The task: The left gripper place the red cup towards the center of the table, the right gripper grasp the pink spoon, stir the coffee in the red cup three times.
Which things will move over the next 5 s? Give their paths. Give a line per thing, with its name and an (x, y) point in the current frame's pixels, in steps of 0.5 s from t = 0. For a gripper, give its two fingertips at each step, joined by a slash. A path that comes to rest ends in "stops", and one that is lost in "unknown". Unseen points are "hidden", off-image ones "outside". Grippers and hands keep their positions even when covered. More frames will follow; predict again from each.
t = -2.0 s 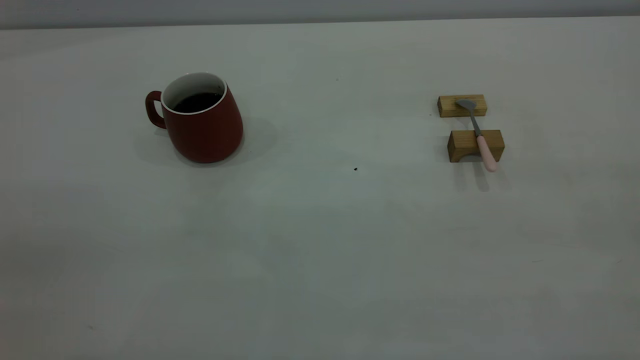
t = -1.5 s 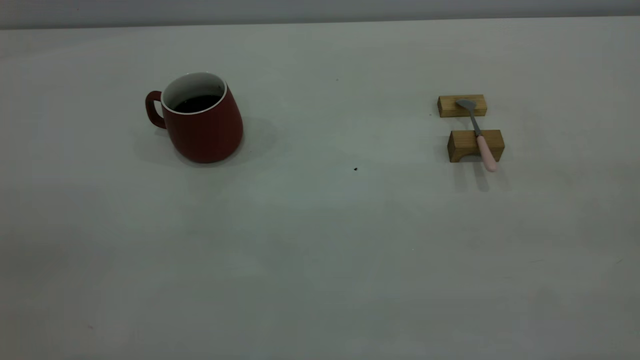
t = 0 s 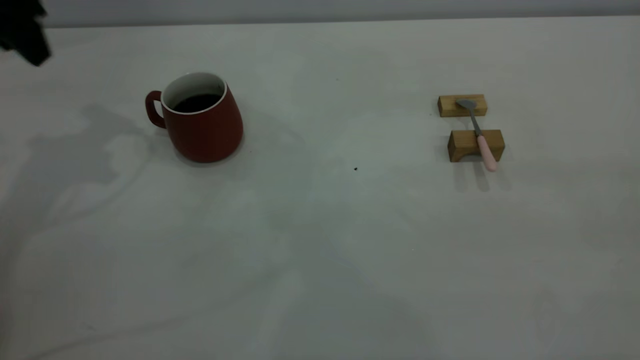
red cup: (199, 118) (199, 118) (207, 118) (245, 114) (299, 111) (316, 112) stops
robot's left gripper: (15, 36)/(43, 53) (120, 74)/(126, 96) (155, 97)/(156, 119) (208, 106)/(210, 129) (278, 104)/(281, 128) (253, 89)/(258, 113) outside outside outside outside outside

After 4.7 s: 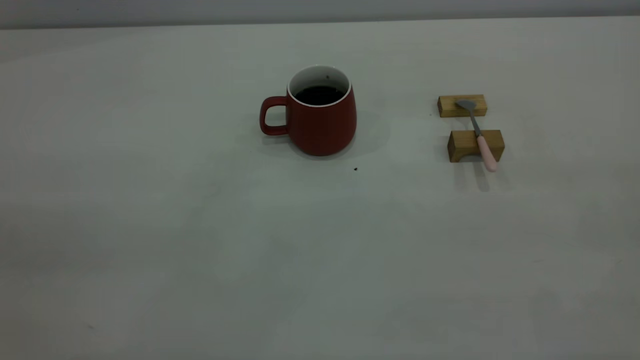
pink-handled spoon: (479, 135) (479, 135) (479, 135) (479, 135) (479, 135) (479, 135) (479, 135) (479, 135) (482, 127) (464, 111) (405, 86)
robot's right gripper: outside outside outside outside (494, 105)/(538, 113) (480, 141)/(520, 143) (476, 156)/(515, 158) (473, 165)/(511, 165) (485, 175)/(499, 175) (460, 117)/(469, 120) (276, 43)/(281, 55)

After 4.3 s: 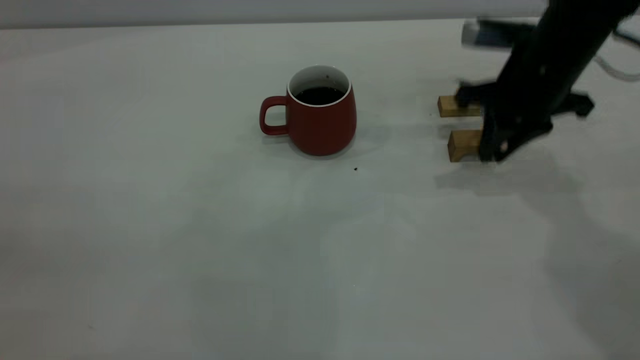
pink-handled spoon: (485, 120) (426, 95) (367, 70) (308, 45) (307, 60) (310, 75) (327, 84) (326, 70) (322, 80) (314, 76) (331, 73)
robot's right gripper: (487, 155)/(495, 155) (332, 86)/(339, 95) (265, 4)/(265, 14) outside (307, 30)/(306, 37) (284, 34)/(284, 42) (305, 52)/(305, 59) (296, 36)/(296, 44) (313, 50)/(313, 58) (281, 44)/(281, 51) (318, 40)/(317, 47)

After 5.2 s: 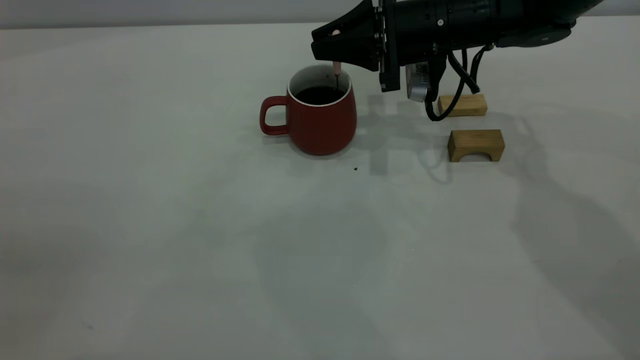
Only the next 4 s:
pink-handled spoon: (337, 74) (326, 110) (323, 113) stops
robot's right gripper: (318, 42)/(317, 50) (306, 70)/(316, 111) (388, 99)/(427, 122) outside outside outside outside outside outside

